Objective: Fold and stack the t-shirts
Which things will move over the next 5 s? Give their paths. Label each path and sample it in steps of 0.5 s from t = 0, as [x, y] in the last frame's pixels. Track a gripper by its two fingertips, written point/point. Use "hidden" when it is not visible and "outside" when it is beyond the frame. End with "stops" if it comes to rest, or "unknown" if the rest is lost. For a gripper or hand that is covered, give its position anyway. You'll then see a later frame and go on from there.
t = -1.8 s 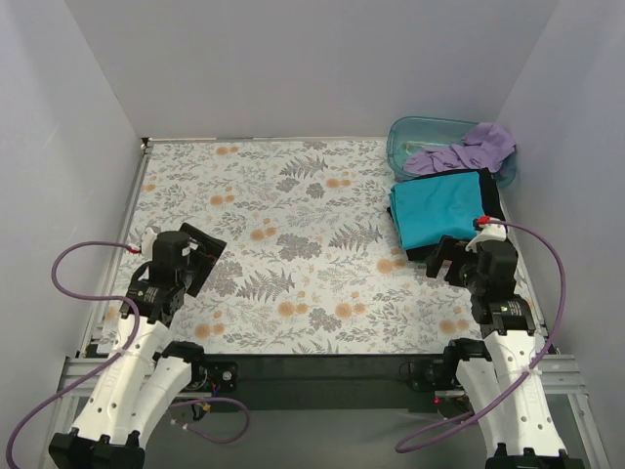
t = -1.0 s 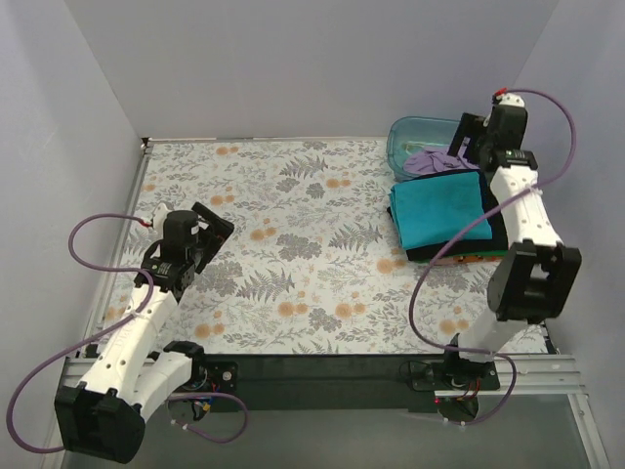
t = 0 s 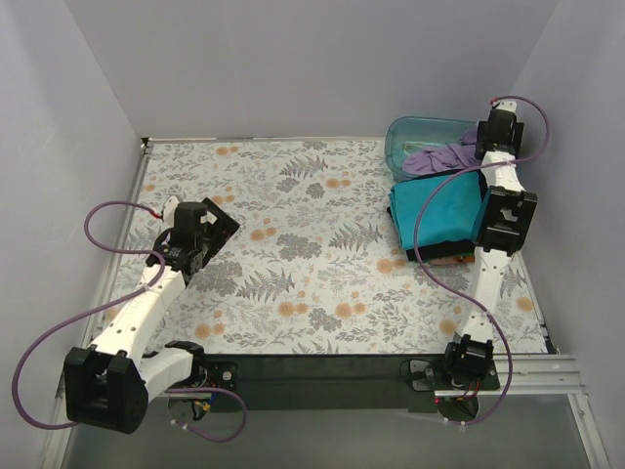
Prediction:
purple t-shirt: [465, 152] [461, 154] [458, 154] [457, 154] [457, 154] [455, 152] [396, 153] [299, 159] [267, 232] [284, 277] [293, 282]
robot's left gripper: [213, 248]/[235, 222] [215, 250]/[237, 225] [216, 252]/[239, 226] [217, 251]/[240, 225] [217, 250]/[240, 224] [212, 245]/[233, 218] [209, 242]/[231, 215] [208, 247]/[229, 220] [191, 262]/[210, 231] [203, 280]/[221, 249] [208, 305]/[226, 275]
robot's right gripper: [489, 149]/[513, 151] [490, 150]/[513, 150] [471, 135]/[497, 131] [463, 141]/[491, 136] [471, 153]/[482, 152] [475, 155]/[475, 155] [492, 74]/[492, 74] [338, 49]/[338, 49] [297, 90]/[297, 90] [378, 240]/[409, 238] [362, 245]/[390, 237]

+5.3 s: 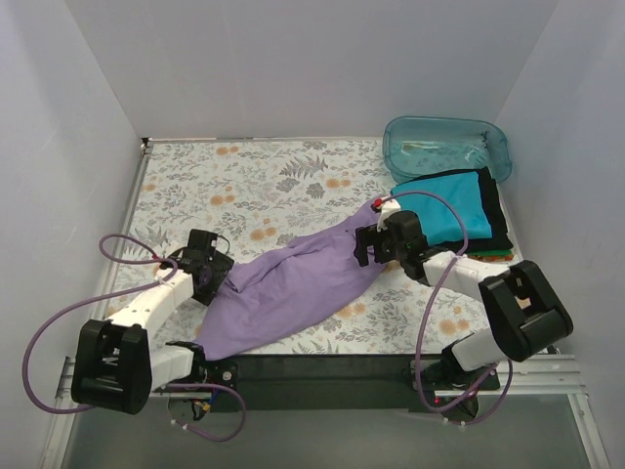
purple t-shirt: [293, 282] [291, 280] [291, 279] [290, 260] [295, 244] [302, 236] [298, 218] [298, 218] [298, 218] [309, 217] [314, 217]
robot's left gripper: [214, 293]/[229, 269] [238, 265]/[239, 264] [235, 266]/[236, 265] [208, 223]/[209, 222] [125, 204]/[126, 203] [190, 190]/[208, 162] [168, 226]/[183, 192] [182, 235]/[200, 204] [184, 239]/[202, 208] [204, 240]/[223, 212] [221, 204]/[240, 184]
robot's right gripper: [355, 252]/[381, 242] [355, 249]/[372, 243] [358, 237]/[358, 237] [372, 217]/[372, 217] [438, 204]/[438, 204] [350, 179]/[381, 174] [346, 207]/[376, 199] [311, 262]/[336, 247] [310, 303]/[334, 288] [346, 308]/[372, 299] [373, 294]/[402, 291]

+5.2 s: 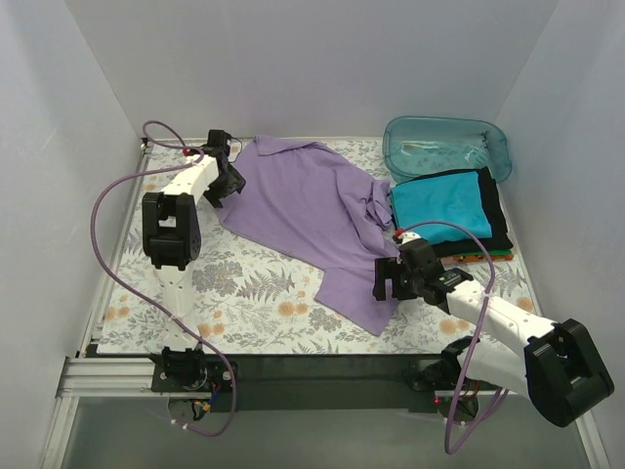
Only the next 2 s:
purple t-shirt: [314, 217] [316, 218] [317, 221] [316, 226] [312, 232]
robot's left gripper: [222, 206]/[237, 194] [226, 211]/[234, 205] [226, 220]/[227, 219] [201, 240]/[202, 239] [196, 258]/[197, 257]
robot's right gripper: [375, 292]/[405, 289] [378, 290]/[408, 288] [381, 290]/[411, 288] [381, 296]/[411, 292] [365, 329]/[396, 320]

